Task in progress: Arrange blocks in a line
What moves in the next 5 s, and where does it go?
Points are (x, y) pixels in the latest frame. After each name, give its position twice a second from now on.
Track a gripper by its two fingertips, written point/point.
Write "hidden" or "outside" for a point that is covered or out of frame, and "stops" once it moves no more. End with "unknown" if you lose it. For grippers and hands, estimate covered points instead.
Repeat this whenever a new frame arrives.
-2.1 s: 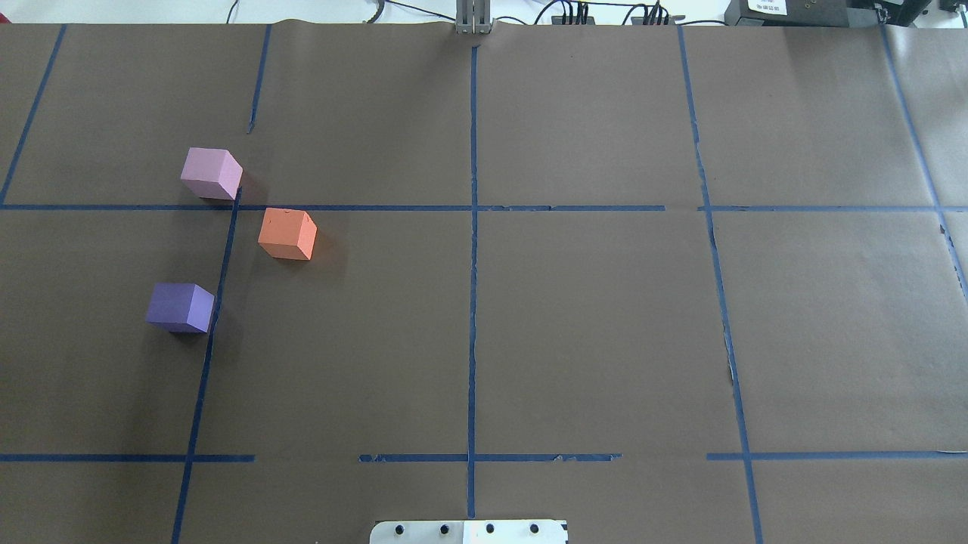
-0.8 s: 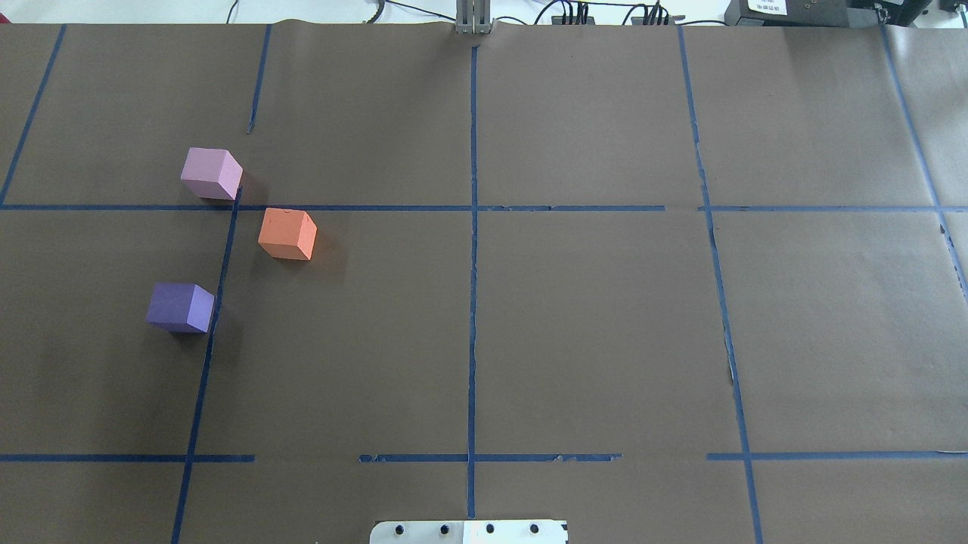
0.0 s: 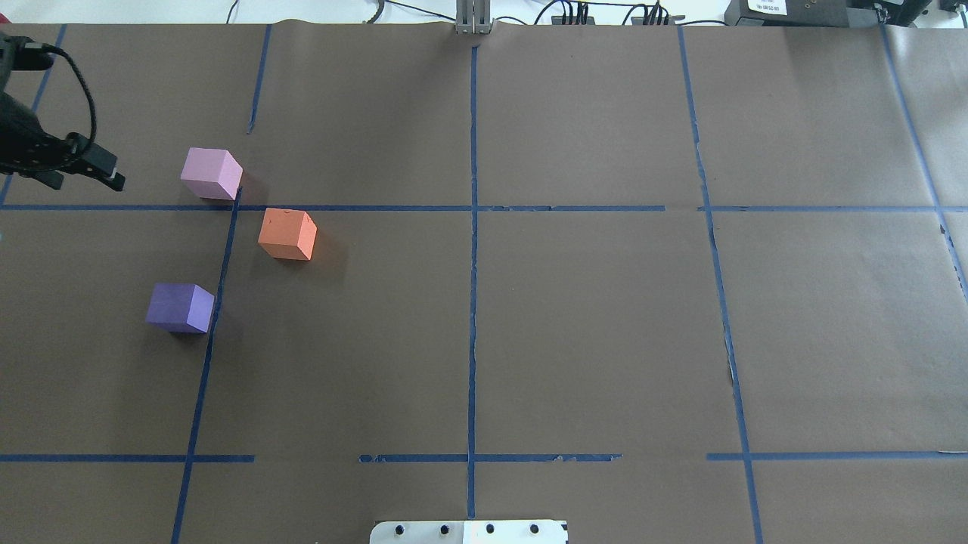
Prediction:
orange block: (287, 234) (287, 234) (287, 234) (287, 234) (287, 234) (287, 234) (287, 234) (287, 234) (268, 218) (236, 189) (193, 197)
robot's left gripper: (64, 184)/(121, 186) (205, 207)/(259, 211) (237, 219)/(291, 222) (246, 225)/(300, 223) (252, 232)/(305, 231) (262, 240)/(314, 239) (263, 243)/(312, 243) (265, 244)/(312, 244) (275, 240)/(309, 240) (233, 197)/(268, 197) (178, 206)/(214, 208)

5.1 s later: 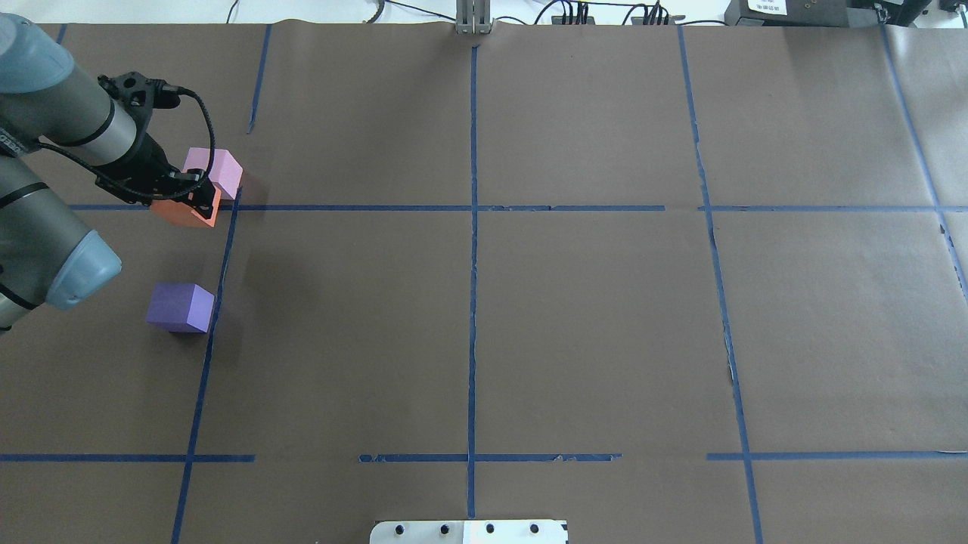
orange block: (186, 201) (172, 215) (176, 219) (183, 221) (188, 224) (194, 228) stops
robot's left gripper: (172, 210)/(208, 212) (155, 224)/(190, 227) (160, 229)/(194, 231) (167, 229)/(202, 231) (175, 237)/(208, 239) (179, 239)/(212, 241) (180, 242)/(217, 245) (173, 241)/(223, 244) (169, 235)/(222, 239) (159, 226)/(213, 229) (141, 204)/(198, 207)

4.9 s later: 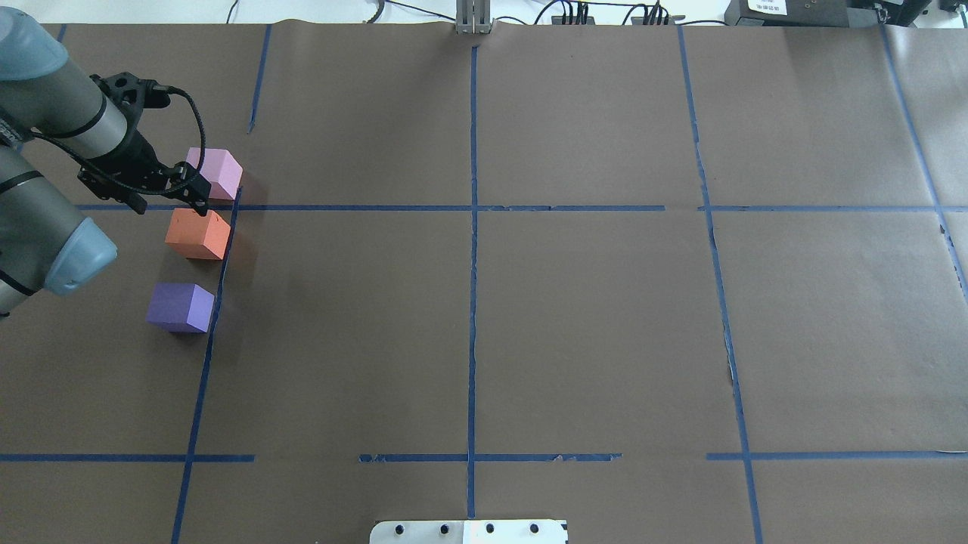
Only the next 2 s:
robot's left gripper: (144, 208)/(201, 210) (47, 158)/(106, 167) outside outside outside

